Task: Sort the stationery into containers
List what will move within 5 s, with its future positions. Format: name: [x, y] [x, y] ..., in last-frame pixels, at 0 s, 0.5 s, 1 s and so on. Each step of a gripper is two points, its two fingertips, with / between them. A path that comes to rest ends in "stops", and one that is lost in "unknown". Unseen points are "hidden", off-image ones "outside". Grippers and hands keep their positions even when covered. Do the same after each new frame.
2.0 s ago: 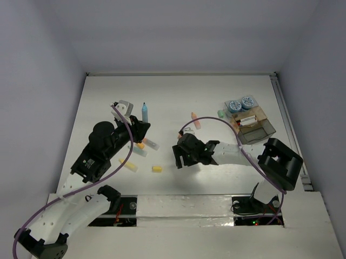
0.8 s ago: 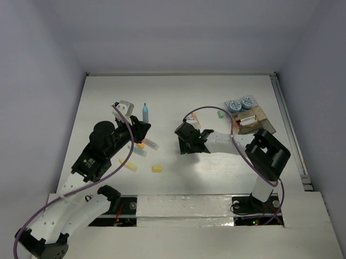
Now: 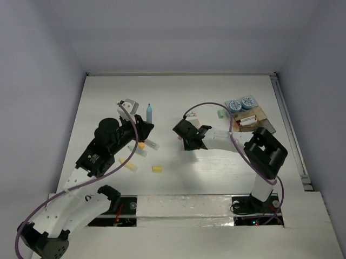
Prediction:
blue highlighter: [149, 115] [163, 112] [167, 112] [167, 113] [165, 112] [165, 113] [164, 114] [164, 115] [163, 121] [164, 124] [164, 126]
blue cap: [190, 149] [189, 106] [174, 93] [169, 91] [168, 94] [167, 96] [167, 98] [167, 103] [166, 109] [167, 113] [167, 115]
robot's left gripper: [150, 123]/[152, 124] [164, 121]/[165, 122] [167, 121]/[169, 122] [168, 121]/[169, 122] [166, 120]/[168, 121] [166, 120]/[167, 121] [165, 122]/[167, 123] [165, 122]/[166, 123] [163, 128]/[165, 129] [164, 132]/[165, 133] [162, 135]/[164, 136]
robot's right gripper: [189, 145]/[192, 144] [186, 104]/[190, 104] [171, 90]/[175, 90] [167, 88]/[170, 87] [165, 91]/[169, 91] [163, 94]/[167, 94] [162, 99]/[166, 99] [162, 103]/[165, 103] [161, 109]/[164, 109] [163, 115]/[166, 115] [161, 119]/[164, 119]

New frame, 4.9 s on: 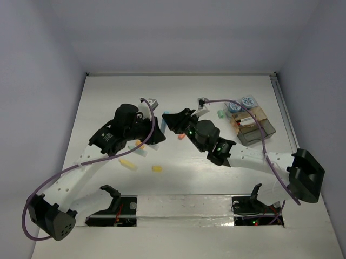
blue highlighter: [163, 126] [168, 126] [221, 109] [256, 131] hidden hidden hidden [257, 138] [257, 138] [257, 138] hidden
blue cap: [166, 115] [172, 115] [228, 100] hidden hidden hidden hidden [265, 135] [265, 135] [265, 135] hidden
yellow highlighter: [129, 165] [129, 165] [129, 165] [129, 165] [129, 165] [129, 165] [129, 165] [129, 165] [129, 165] [128, 165] [145, 134]
robot's left gripper: [163, 135]/[164, 136] [164, 130]/[168, 131] [147, 115]/[164, 122] [150, 122]/[166, 132] [148, 122]/[165, 132] [144, 121]/[163, 129] [121, 115]/[142, 114] [89, 117]/[110, 105] [78, 121]/[97, 106] [80, 120]/[100, 107] [100, 109]/[118, 104]
robot's right gripper: [161, 118]/[164, 119] [169, 116]/[172, 117] [229, 96]/[232, 97] [268, 118]/[271, 121] [262, 122]/[265, 125] [252, 113]/[262, 122] [179, 139]/[184, 136] [127, 165]/[133, 154] [124, 168]/[129, 160] [124, 165]/[125, 162] [140, 116]/[144, 114]

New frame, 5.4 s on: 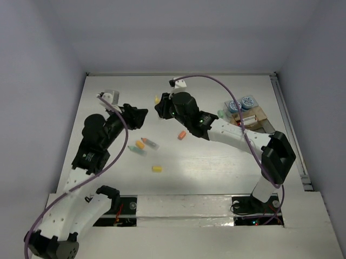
yellow highlighter: [158, 107] [155, 104] [153, 106] [149, 107] [142, 104] [138, 103] stops
yellow cap: [157, 169] [157, 169] [157, 169] [157, 169] hidden hidden [155, 167] hidden [171, 166] [172, 168] [172, 169]
robot's left gripper: [138, 108]/[147, 109] [152, 116]/[159, 117] [153, 115]/[156, 116] [151, 115]/[152, 115] [142, 112]/[144, 112] stops
robot's right gripper: [156, 106]/[159, 105] [152, 101]/[156, 101] [145, 107]/[149, 106] [153, 115]/[162, 113] [163, 170]/[166, 167] [150, 184]/[159, 177] [146, 171]/[157, 164] [153, 166]/[157, 164] [167, 171]/[170, 170] [174, 167]/[182, 169] [171, 161]/[179, 159]

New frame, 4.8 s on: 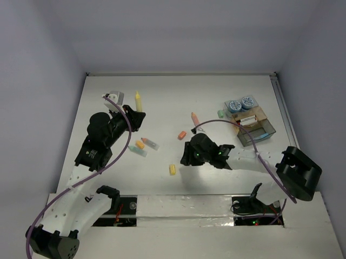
yellow highlighter: [138, 103] [138, 103] [138, 103] [139, 103] [145, 105] [150, 107] [150, 107] [150, 107] [148, 107] [147, 108] [146, 112]
yellow cap: [172, 169] [172, 170] [173, 172] [174, 172] hidden [159, 87] [153, 86] [150, 86] [148, 90] [147, 94] hidden
robot's left gripper: [142, 112]/[144, 113] [142, 112]/[144, 113] [141, 112]/[143, 112] [141, 112]/[143, 112] [147, 114]/[148, 115] [153, 117]/[154, 117] [154, 118]/[156, 118] [153, 116]/[154, 117] [151, 116]/[153, 116] [150, 118]/[152, 118] [149, 120]/[150, 121]
robot's right gripper: [180, 163]/[186, 163] [166, 166]/[176, 163] [163, 172]/[172, 168] [170, 170]/[173, 168] [168, 132]/[172, 130] [155, 83]/[160, 83] [146, 80]/[151, 79] [146, 81]/[150, 80] [144, 86]/[149, 85] [142, 93]/[146, 92] [140, 98]/[144, 97]

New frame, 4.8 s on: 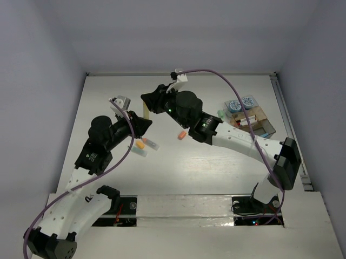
yellow highlighter: [146, 111] [146, 114] [149, 124] [152, 134] [158, 138] [200, 108] [243, 122] [250, 130] [253, 134] [252, 134] hidden
yellow cap: hidden hidden hidden hidden [161, 125] [205, 98] hidden hidden hidden [257, 132] hidden
robot's left gripper: [149, 119]/[151, 120] [149, 122]/[151, 123] [150, 136]/[152, 136] [151, 144]/[153, 144] [156, 137]/[159, 138] [146, 114]/[162, 121] [147, 117]/[164, 126] [147, 118]/[164, 126] [147, 118]/[164, 126] [145, 117]/[163, 125] [128, 112]/[148, 114]
robot's right gripper: [141, 96]/[144, 95] [141, 101]/[145, 100] [146, 117]/[149, 117] [151, 126]/[154, 126] [157, 120]/[160, 121] [203, 85]/[206, 87] [266, 111]/[269, 114] [268, 120]/[270, 123] [264, 116]/[272, 125] [238, 107]/[241, 108] [186, 121]/[190, 120]

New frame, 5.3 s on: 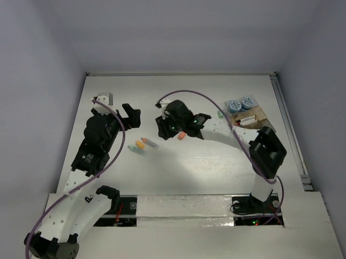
green highlighter: [138, 151] [138, 151] [138, 151] [138, 151] [136, 145] [139, 133] [151, 114] [150, 106] [148, 107] [147, 109] [150, 113]
robot's left gripper: [118, 111]/[139, 110] [109, 112]/[130, 107] [109, 112]/[129, 107] [107, 112]/[127, 106] [107, 112]/[127, 106] [115, 108]/[134, 105] [132, 107]/[144, 107] [146, 111]/[155, 111] [152, 111]/[153, 111] [150, 112]/[152, 112] [154, 117]/[156, 117]
robot's right gripper: [158, 136]/[163, 132] [141, 153]/[146, 147] [142, 159]/[146, 153] [141, 160]/[145, 154] [143, 160]/[145, 157] [142, 136]/[145, 134] [153, 125]/[157, 123] [152, 118]/[156, 116] [148, 120]/[152, 118] [150, 125]/[160, 120] [203, 114]/[208, 113]

